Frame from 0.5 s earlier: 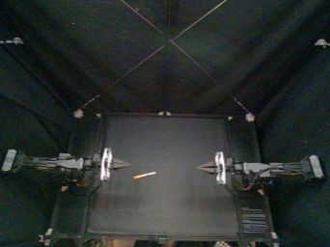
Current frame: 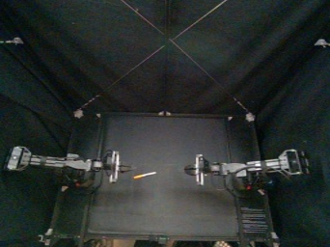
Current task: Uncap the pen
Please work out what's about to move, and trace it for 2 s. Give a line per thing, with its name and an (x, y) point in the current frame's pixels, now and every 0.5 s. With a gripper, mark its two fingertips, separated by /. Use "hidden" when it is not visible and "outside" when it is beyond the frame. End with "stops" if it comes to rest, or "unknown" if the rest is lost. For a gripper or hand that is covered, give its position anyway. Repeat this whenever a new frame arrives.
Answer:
white pen with orange cap: (145, 175) (145, 175) (145, 174) (150, 171) (153, 169)
robot's left gripper: (134, 169)/(134, 171) (133, 167)/(132, 179) (133, 167)/(132, 179) (139, 165)/(139, 177) (145, 165)/(145, 176)
robot's right gripper: (184, 174)/(184, 174) (160, 180)/(160, 168) (157, 179)/(157, 171) (165, 174)/(165, 171) (166, 173)/(166, 171)

